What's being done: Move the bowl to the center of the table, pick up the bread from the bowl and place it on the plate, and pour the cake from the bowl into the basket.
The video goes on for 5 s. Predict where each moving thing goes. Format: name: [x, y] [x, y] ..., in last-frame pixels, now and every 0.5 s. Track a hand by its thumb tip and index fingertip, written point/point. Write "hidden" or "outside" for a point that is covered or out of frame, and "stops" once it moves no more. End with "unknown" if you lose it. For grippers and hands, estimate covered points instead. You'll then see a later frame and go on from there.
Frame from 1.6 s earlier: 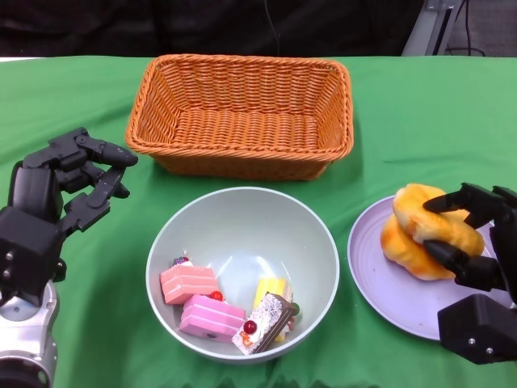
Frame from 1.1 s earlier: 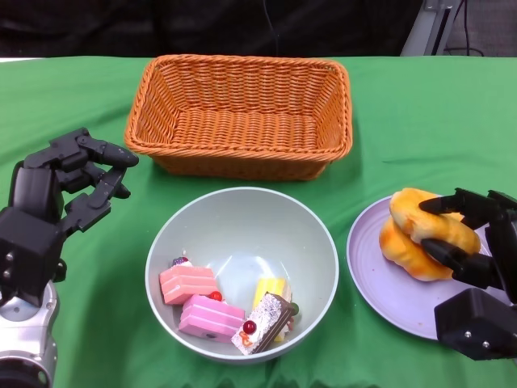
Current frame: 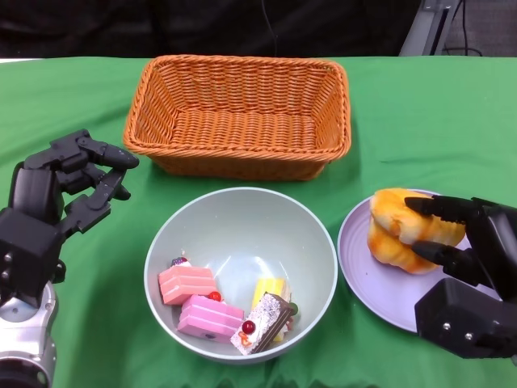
left robot hand: [121, 170]/[137, 162] [121, 170]/[136, 162] [120, 170]/[135, 162] [120, 170]/[134, 162] [120, 170]/[134, 162] [121, 171]/[135, 163] [132, 176]/[141, 159] [148, 181]/[151, 150] [143, 247]/[161, 200] [149, 311]/[183, 273] [154, 335]/[189, 305]
right robot hand: [412, 246]/[406, 201] [410, 257]/[402, 200] [407, 268]/[398, 199] [408, 274]/[396, 200] [404, 260]/[395, 180] [401, 227]/[396, 150] [404, 207]/[399, 158] [410, 199]/[404, 191] [410, 197]/[405, 188] [410, 193]/[406, 183] [407, 196]/[402, 187]

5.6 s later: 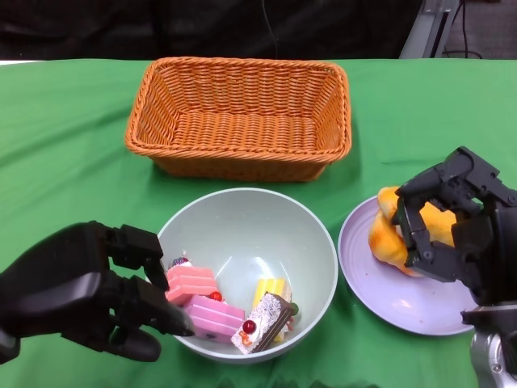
pale gray-green bowl: [242, 274] [242, 274] [242, 274] [242, 274] [242, 274] [242, 274] [242, 274] [242, 274] [242, 273] [240, 270] [236, 263]
salmon pink cake slice: [188, 283] [188, 283] [188, 283] [188, 283] [197, 280] [203, 276] [207, 272] [212, 269] [215, 266] [216, 264] [215, 260]
purple-pink cake slice: [212, 318] [212, 318] [212, 318] [212, 318] [217, 317] [219, 315] [219, 313] [220, 310] [219, 308] [219, 305] [219, 299]
chocolate cake slice: [263, 324] [263, 324] [263, 324] [263, 324] [263, 324] [263, 324] [263, 324] [263, 324] [263, 323] [261, 318] [261, 306]
yellow cake slice: [273, 307] [273, 307] [273, 307] [273, 307] [273, 307] [273, 307] [273, 307] [273, 307] [273, 306] [272, 302] [272, 290]
left robot hand: [158, 352]/[192, 331] [161, 353]/[195, 331] [164, 353]/[198, 332] [162, 358]/[199, 335] [169, 364]/[208, 335] [175, 368]/[209, 340] [175, 366]/[211, 338] [174, 363]/[213, 334] [176, 357]/[214, 333] [183, 349]/[213, 335] [192, 342]/[214, 329]
right robot hand: [402, 202]/[397, 193] [401, 207]/[396, 198] [401, 212]/[394, 203] [401, 213]/[394, 204] [401, 215]/[395, 206] stops

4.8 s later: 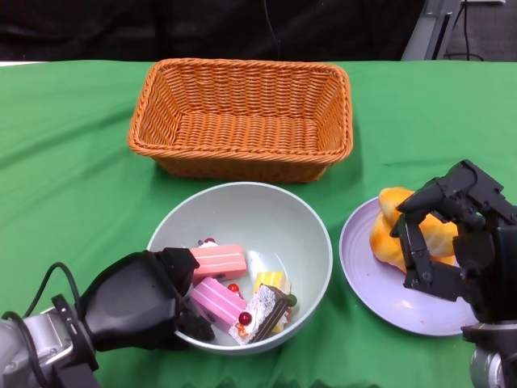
pale gray-green bowl: [238, 268] [232, 254] [229, 237] [224, 209] [207, 147] [214, 111] [233, 70] [253, 48] [273, 38] [292, 28] [284, 16]
salmon pink cake slice: [217, 262] [213, 257] [212, 244] [210, 218] [195, 163] [200, 129] [223, 88] hidden hidden hidden hidden
purple-pink cake slice: [218, 303] [221, 294] [224, 280] [224, 254] [214, 196] [217, 170] hidden hidden hidden hidden hidden
chocolate cake slice: [260, 316] [262, 292] [250, 278] [228, 260] [212, 200] [216, 163] [226, 107] hidden hidden hidden hidden
yellow cake slice: [271, 299] [273, 277] [274, 259] [273, 232] [259, 168] [263, 143] hidden hidden hidden hidden hidden
left robot hand: [187, 344]/[212, 336] [198, 338]/[217, 318] [203, 327]/[218, 305] [203, 305]/[213, 285] [197, 251]/[200, 226] [203, 215]/[206, 183] [224, 169]/[220, 117] [247, 140]/[233, 76] [272, 120]/[247, 52] [297, 101]/[260, 28] [305, 74]/[246, 12]
right robot hand: [403, 217]/[397, 209] [404, 219]/[399, 210] [404, 220]/[399, 211] [399, 224]/[394, 215] [379, 241]/[373, 231] [367, 252]/[360, 244] [355, 261]/[349, 253] [349, 266]/[343, 258] [346, 268]/[340, 261] [343, 271]/[338, 264] [342, 272]/[337, 265]

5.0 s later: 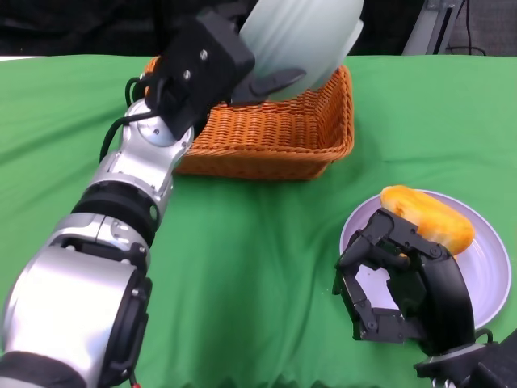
pale gray-green bowl: [284, 16] [291, 8] [281, 12] [278, 11] [276, 9] [273, 8] [291, 4] [287, 3] [272, 19] [255, 69] [238, 140]
salmon pink cake slice: hidden hidden [233, 133] [226, 134] [219, 135] [212, 136] [212, 136] [212, 136] [212, 136] [212, 136] hidden
purple-pink cake slice: hidden hidden [268, 119] [277, 125] [285, 131] [293, 137] [293, 137] [293, 137] [293, 137] [293, 137] hidden
yellow cake slice: hidden hidden [268, 91] [256, 96] [245, 101] [233, 106] [233, 106] [233, 106] [233, 106] hidden hidden
left robot hand: [305, 74]/[246, 12] [312, 19]/[234, 4] [275, 0]/[212, 4] [265, 0]/[208, 4] [256, 0]/[205, 4] [246, 0]/[202, 4] [291, 0]/[226, 0] [298, 40]/[258, 6] [255, 101]/[264, 53] [214, 164]/[229, 145] [190, 227]/[200, 216]
right robot hand: [342, 272]/[337, 265] [343, 272]/[337, 266] [343, 273]/[337, 267] [343, 273]/[337, 267] [343, 273]/[337, 267] [343, 273]/[338, 267] [343, 273]/[338, 267] [344, 272]/[338, 266] [346, 271]/[340, 264] [351, 269]/[346, 261] [355, 266]/[350, 258]

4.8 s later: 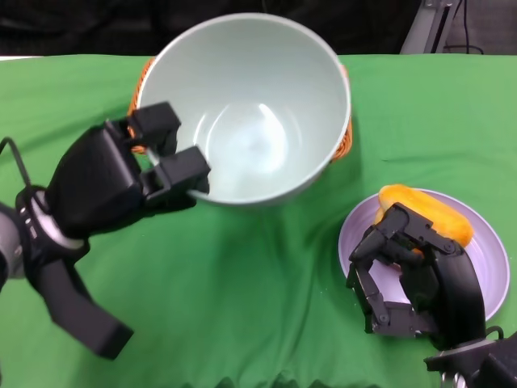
pale gray-green bowl: [243, 110] [229, 184] [229, 230] [225, 237] [219, 236] [216, 239] stops
left robot hand: [196, 201]/[207, 190] [179, 264]/[190, 255] [172, 302]/[185, 294] [173, 308]/[188, 298] [172, 307]/[191, 296] [170, 315]/[199, 305] [163, 344]/[218, 279] [169, 353]/[225, 245] [185, 277]/[203, 175] [203, 254]/[211, 203] [205, 275]/[212, 301]
right robot hand: [355, 267]/[350, 259] [355, 264]/[351, 257] [359, 262]/[355, 254] [359, 261]/[356, 254] [359, 264]/[356, 256] [359, 264]/[355, 257] [361, 265]/[357, 258] [361, 264]/[358, 257] [356, 269]/[352, 261] [348, 277]/[345, 275] [338, 293]/[338, 316]

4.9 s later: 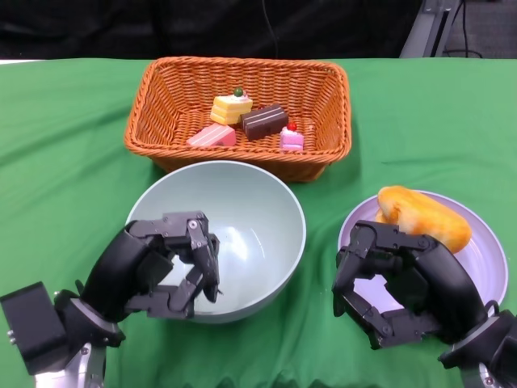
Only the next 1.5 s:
left robot hand: [205, 273]/[213, 299] [204, 284]/[209, 308] [205, 296]/[210, 319] [208, 307]/[214, 329]
right robot hand: [338, 291]/[338, 314] [338, 303]/[337, 326] [338, 310]/[336, 334] [338, 311]/[335, 335]

